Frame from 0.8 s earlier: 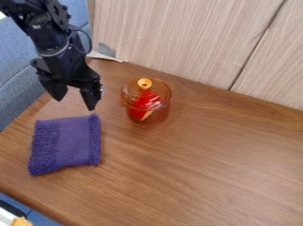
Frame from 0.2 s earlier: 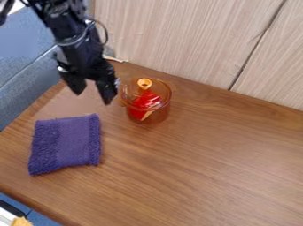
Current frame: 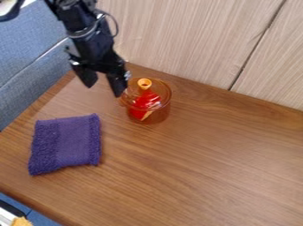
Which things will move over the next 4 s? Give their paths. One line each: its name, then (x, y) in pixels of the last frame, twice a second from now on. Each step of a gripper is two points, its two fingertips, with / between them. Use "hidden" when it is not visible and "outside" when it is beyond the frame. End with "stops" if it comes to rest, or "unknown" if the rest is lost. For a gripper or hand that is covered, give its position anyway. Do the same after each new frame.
transparent orange pot lid: (145, 93) (145, 93) (144, 93) (143, 97) (136, 121) (129, 145) (121, 171) (122, 164) (121, 167)
black robot gripper: (89, 87)/(118, 97) (115, 78)/(140, 88) (125, 81)/(144, 89) (132, 88)/(146, 95) (126, 110)/(139, 119) (119, 132)/(132, 143) (110, 159)/(122, 171) (112, 153)/(125, 167) (103, 155)/(123, 178)

